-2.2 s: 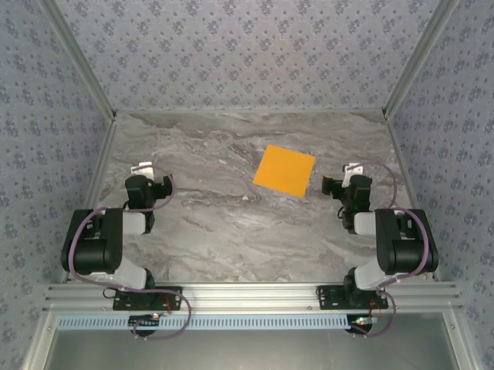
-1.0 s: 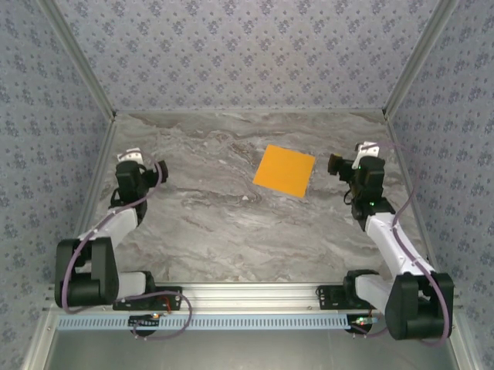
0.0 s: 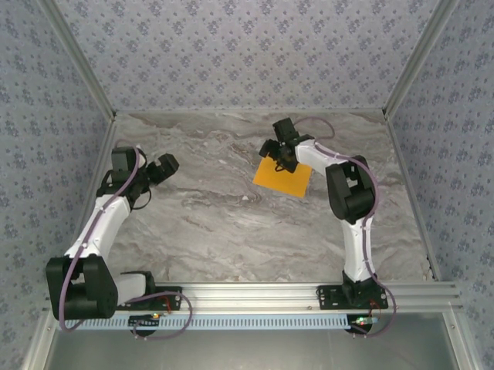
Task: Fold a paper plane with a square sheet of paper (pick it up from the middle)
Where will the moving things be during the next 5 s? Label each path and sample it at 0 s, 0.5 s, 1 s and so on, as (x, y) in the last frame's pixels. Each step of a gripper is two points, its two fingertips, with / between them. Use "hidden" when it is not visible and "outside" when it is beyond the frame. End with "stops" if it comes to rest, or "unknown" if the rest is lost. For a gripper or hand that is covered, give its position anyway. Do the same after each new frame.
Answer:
orange square paper sheet: (284, 170) (289, 192) (286, 219) (287, 220) (287, 220) (277, 217) (261, 210) (240, 197) (241, 198) (244, 200) (248, 202)
robot's left gripper: (154, 177)/(174, 163) (156, 178)/(176, 164) (159, 181)/(178, 166) (161, 180)/(180, 165) (163, 181)/(181, 166) (167, 182)/(184, 167) (196, 197)/(207, 182) (223, 203)/(229, 192) (227, 203)/(231, 195) (230, 196)/(230, 194) (239, 195)/(239, 194)
robot's right gripper: (265, 154)/(284, 165) (267, 185)/(288, 191) (267, 214)/(291, 218) (274, 217)/(301, 217) (274, 219)/(300, 219) (282, 218)/(298, 218) (253, 203)/(256, 205) (240, 196)/(243, 199) (240, 195)/(243, 198) (241, 195)/(246, 201) (256, 189)/(270, 201)

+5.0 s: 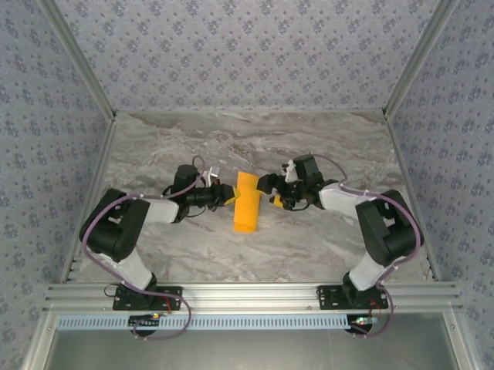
robot's left gripper: (239, 195)/(239, 194) (245, 198)/(245, 198) (241, 203)/(242, 202) (229, 196)/(235, 192) (221, 194)/(229, 190) (222, 197)/(228, 194) (232, 203)/(236, 199) (239, 204)/(242, 202) (242, 206)/(244, 205) (241, 209)/(242, 208) (241, 210)/(242, 210)
robot's right gripper: (255, 189)/(269, 201) (259, 200)/(272, 208) (255, 204)/(264, 208) (256, 206)/(265, 210) (255, 208)/(265, 212) (254, 209)/(266, 213) (254, 210)/(266, 214) (253, 210)/(266, 214) (253, 211)/(266, 215) (252, 208)/(265, 213) (256, 207)/(265, 209)

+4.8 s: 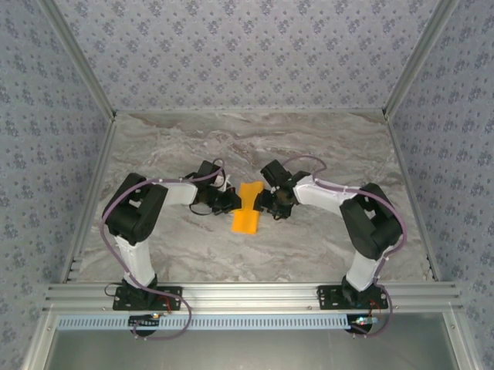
robot's right gripper: (258, 210)/(273, 214) (249, 205)/(250, 205) (249, 208)/(250, 208) (269, 210)/(270, 211) (252, 202)/(253, 202) (263, 195)/(264, 196) (258, 191)/(259, 191) (257, 190)/(257, 190) (271, 182)/(271, 182) (249, 201)/(249, 201) (268, 201)/(269, 202)

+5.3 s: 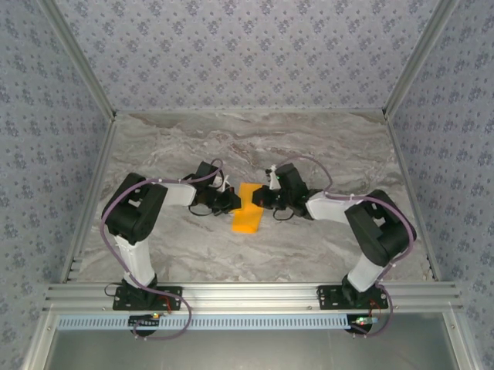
orange square paper sheet: (249, 208) (249, 208) (249, 208) (249, 208) (249, 208) (249, 208) (247, 208) (245, 207) (253, 210) (262, 213) (262, 213)
robot's left gripper: (240, 213)/(240, 212) (240, 212)/(240, 212) (240, 212)/(240, 212) (240, 212)/(240, 212) (240, 212)/(240, 212) (240, 212)/(240, 212) (241, 209)/(241, 208) (229, 199)/(236, 196) (233, 213)/(239, 209) (257, 222)/(257, 222) (261, 223)/(262, 223)
robot's right gripper: (252, 199)/(252, 199) (255, 215)/(255, 216) (252, 214)/(253, 214) (255, 228)/(255, 228) (250, 216)/(250, 216) (251, 228)/(252, 228) (263, 216)/(264, 216) (253, 189)/(254, 189) (266, 195)/(267, 196) (276, 211)/(276, 211) (269, 216)/(269, 216)

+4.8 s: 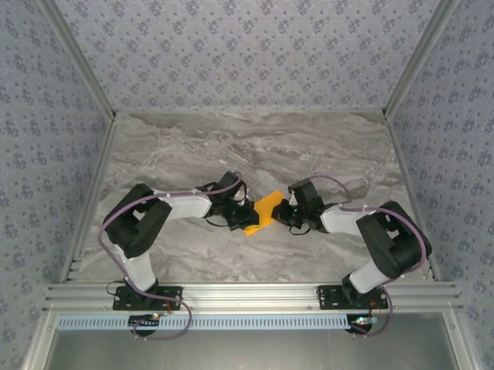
robot's left gripper: (259, 226)/(259, 226) (262, 225)/(262, 225) (259, 226)/(259, 226) (256, 226)/(257, 226) (247, 214)/(247, 213) (256, 216)/(256, 216) (252, 216)/(252, 216) (230, 218)/(230, 218) (200, 196)/(211, 186) (177, 192)/(198, 177) (184, 195)/(204, 181)
robot's right gripper: (271, 216)/(272, 216) (269, 218)/(269, 219) (275, 216)/(275, 216) (302, 205)/(302, 205) (270, 208)/(270, 208) (266, 208)/(266, 208) (266, 207)/(266, 208) (270, 207)/(270, 208) (261, 202)/(266, 203) (233, 201)/(243, 201) (244, 231)/(254, 227)

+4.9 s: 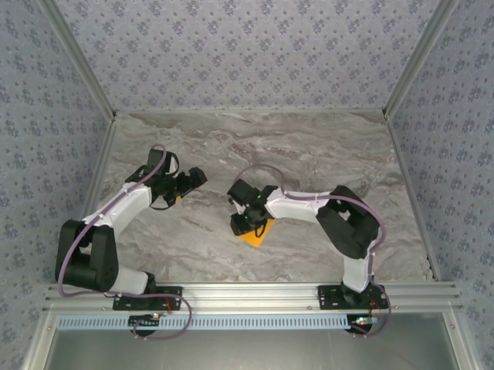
robot's left gripper: (183, 195)/(203, 181) (185, 203)/(204, 188) (186, 206)/(205, 192) (184, 207)/(203, 192) (184, 208)/(203, 193) (184, 209)/(203, 194) (184, 210)/(203, 195) (184, 210)/(203, 195) (199, 208)/(210, 198) (233, 218)/(236, 216) (244, 223)/(244, 223)
robot's right gripper: (237, 230)/(244, 227) (256, 210)/(273, 211) (254, 203)/(272, 205) (238, 209)/(260, 204) (236, 230)/(259, 224) (240, 233)/(261, 228) (242, 232)/(261, 228) (241, 232)/(261, 228) (246, 230)/(261, 228) stops

